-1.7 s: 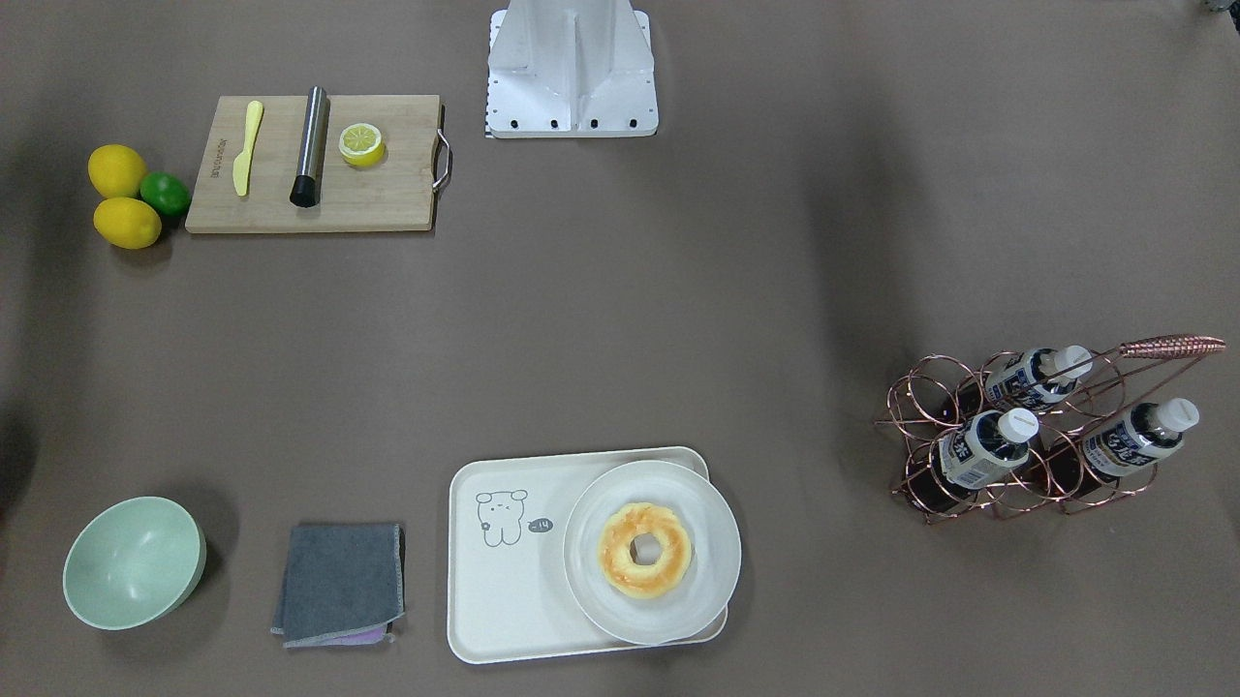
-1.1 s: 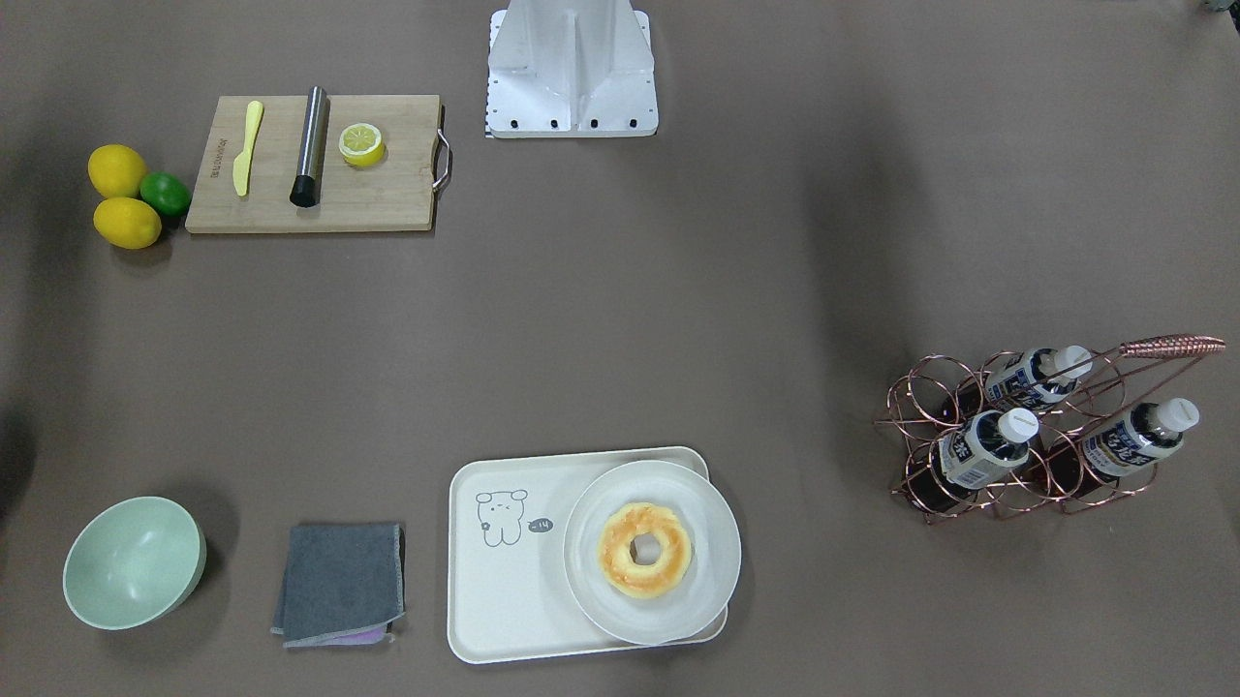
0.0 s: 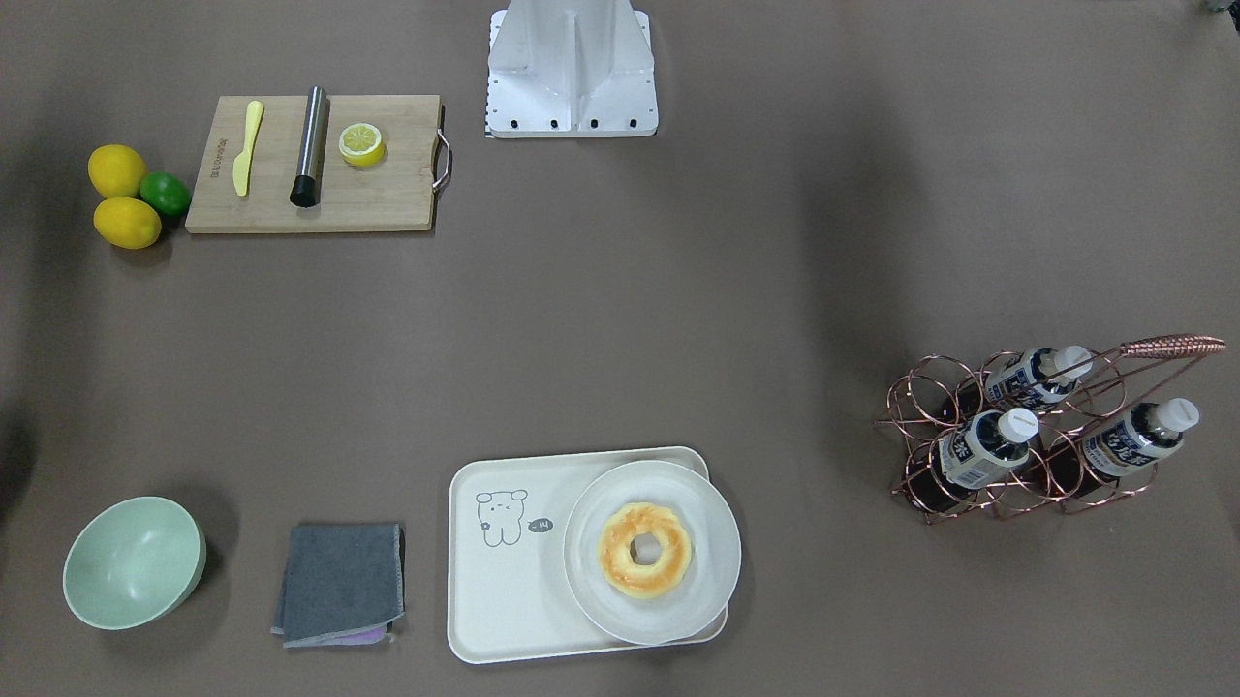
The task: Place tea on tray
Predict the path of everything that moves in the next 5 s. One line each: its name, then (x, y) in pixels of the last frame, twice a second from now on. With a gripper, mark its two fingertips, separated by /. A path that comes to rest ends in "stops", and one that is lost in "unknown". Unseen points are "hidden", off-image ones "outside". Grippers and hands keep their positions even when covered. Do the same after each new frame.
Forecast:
robot's left gripper: outside outside outside outside outside/(1213, 183) (1202, 245)/(1133, 240) (1149, 316)/(1078, 308) (1122, 355)/(1052, 348) (1106, 371)/(1043, 364) (1098, 374)/(1051, 370) (1082, 374)/(1052, 372)

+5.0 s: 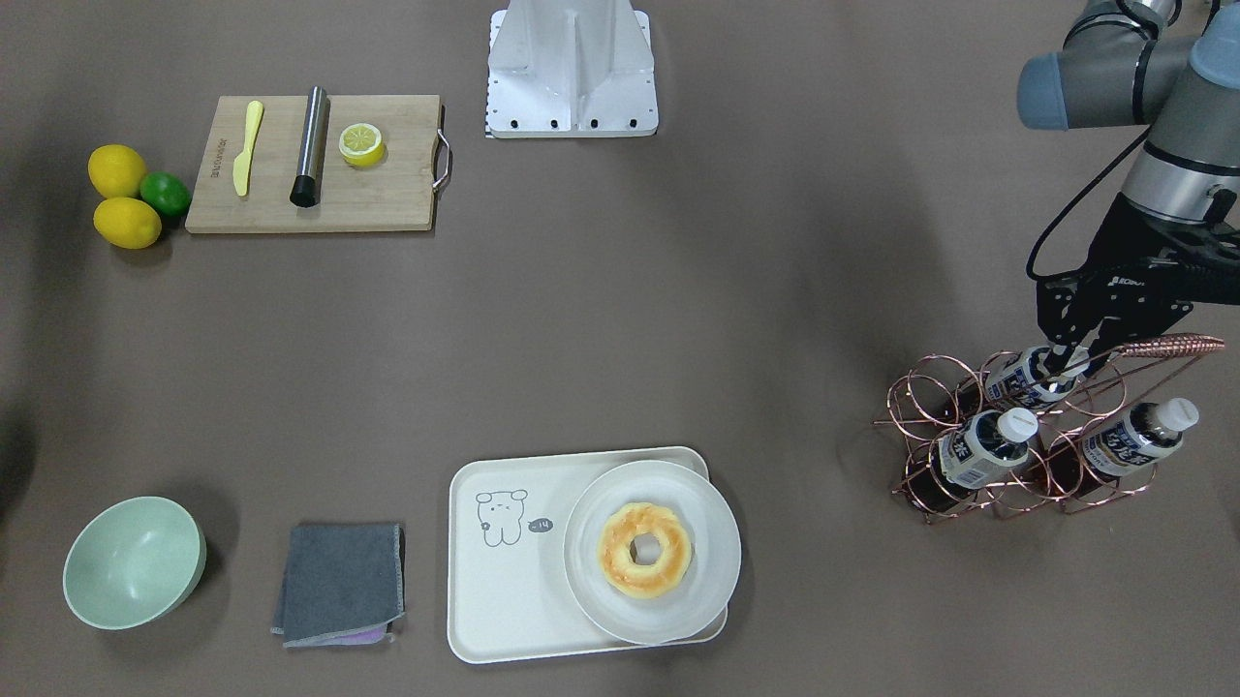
tea bottle with white cap: (1011, 385) (1031, 361) (980, 336) (826, 310) (673, 284) (620, 270) (587, 259) (581, 253) stops
robot's left gripper: (1081, 373)/(1052, 371) (1113, 334)/(1080, 330) (1095, 271)/(1058, 269) (857, 250)/(824, 251) (672, 252)/(641, 255) (613, 234)/(585, 238) (597, 225)/(569, 229) (599, 223)/(569, 227) (643, 208)/(571, 214) (766, 216)/(690, 220) (897, 240)/(824, 238)
robot's right gripper: outside outside outside outside outside outside outside outside outside (160, 193)/(73, 214) (435, 137)/(355, 150)

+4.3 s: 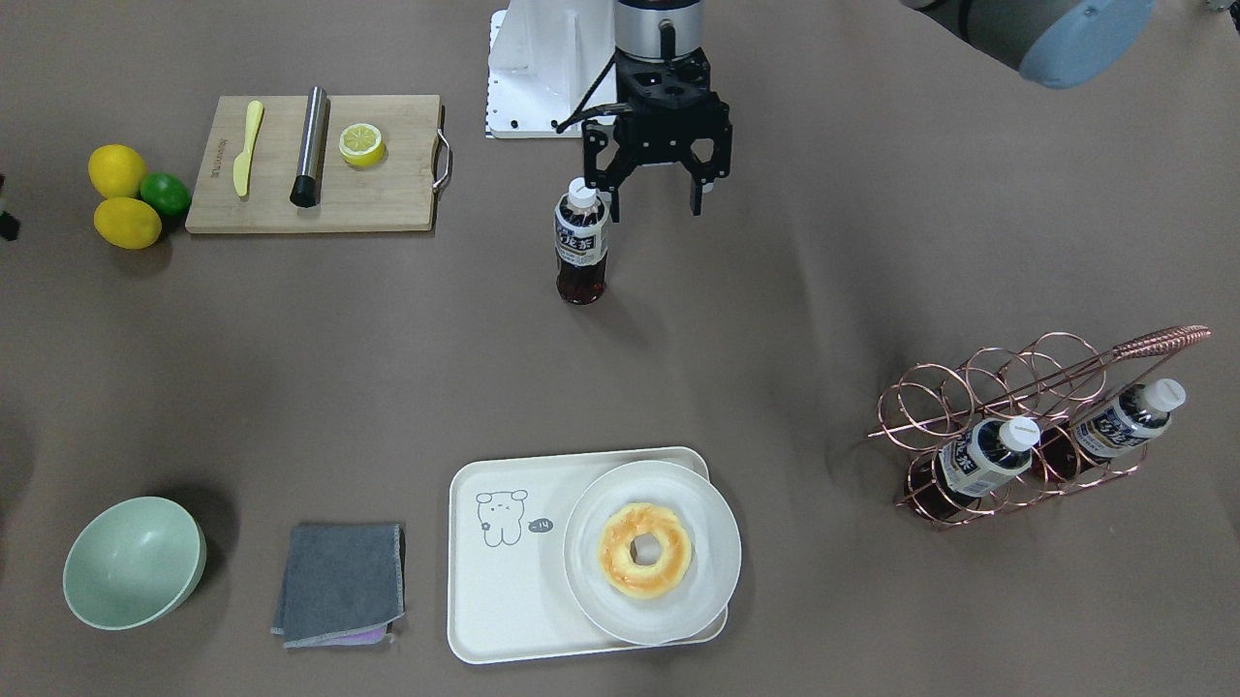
tea bottle with white cap: (579, 246) (579, 246) (579, 246) (579, 246) (579, 246) (581, 247) (582, 249) (581, 253) (577, 261) (555, 348) (528, 460)
robot's left gripper: (699, 212)/(625, 218) (831, 228)/(755, 229) (952, 249)/(880, 245) (985, 252)/(915, 247) (996, 243)/(927, 236) (997, 242)/(929, 235) (997, 245)/(929, 238) (999, 245)/(930, 239) (1080, 220)/(1011, 214) (1152, 185)/(1082, 177) (1158, 170)/(1087, 161)
robot's right gripper: (29, 229)/outside (309, 162)/(228, 181) (526, 111)/(446, 119) (601, 129)/(526, 133) (611, 167)/(543, 172) (606, 180)/(546, 185) (607, 193)/(555, 197) (593, 202)/(565, 205) (559, 269)/(527, 271) (539, 439)/(504, 439) (522, 500)/(487, 499)

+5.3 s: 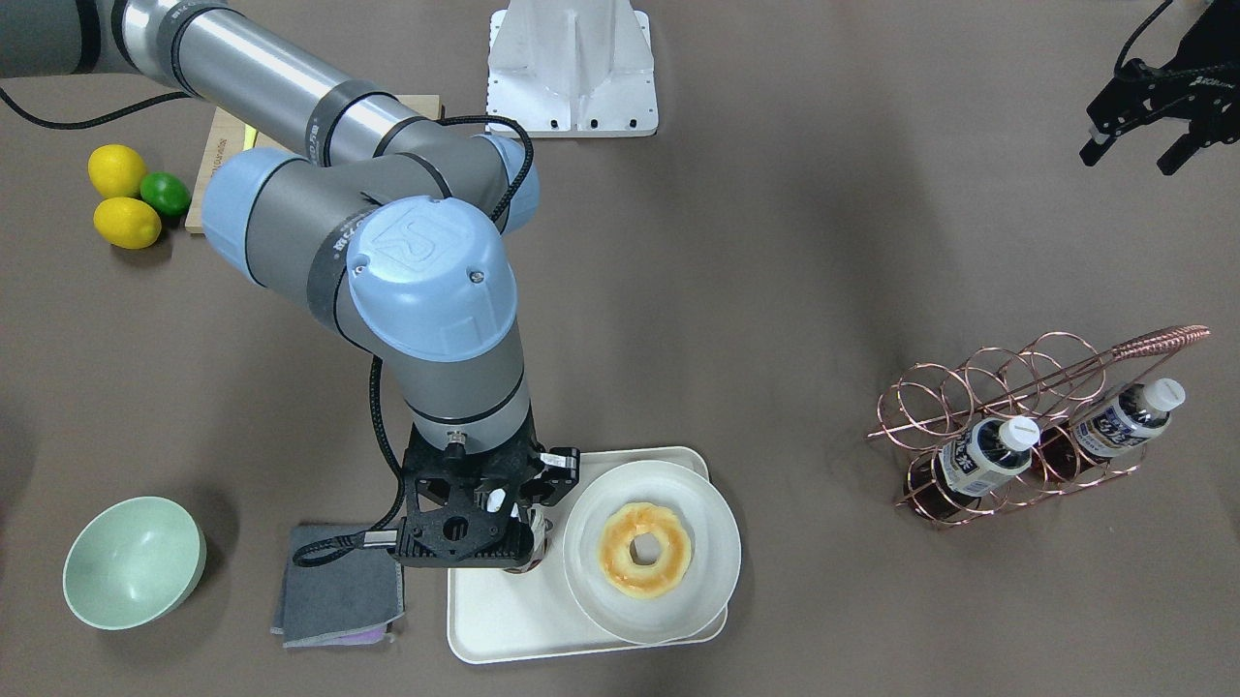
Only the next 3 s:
robot's left gripper: (1159, 163)/(1087, 154) (1159, 155)/(1087, 146) (1164, 157)/(1093, 149) outside/(1167, 152) outside/(1238, 158) outside outside
robot's right gripper: (525, 508)/(490, 508) (539, 504)/(484, 503) (527, 467)/(429, 471) (293, 393)/(185, 410) (16, 335)/outside outside outside

